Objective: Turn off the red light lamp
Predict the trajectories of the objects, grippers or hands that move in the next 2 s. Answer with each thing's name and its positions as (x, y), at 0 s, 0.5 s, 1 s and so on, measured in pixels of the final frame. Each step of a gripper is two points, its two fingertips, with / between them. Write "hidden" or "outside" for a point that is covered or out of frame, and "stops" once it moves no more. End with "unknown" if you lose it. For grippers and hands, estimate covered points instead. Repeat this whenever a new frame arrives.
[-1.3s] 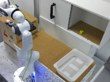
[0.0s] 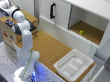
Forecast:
gripper: (8, 17)/(8, 17) (11, 13)/(10, 14) (16, 12)/(11, 14) (23, 11)/(16, 13) (28, 14)/(22, 15)

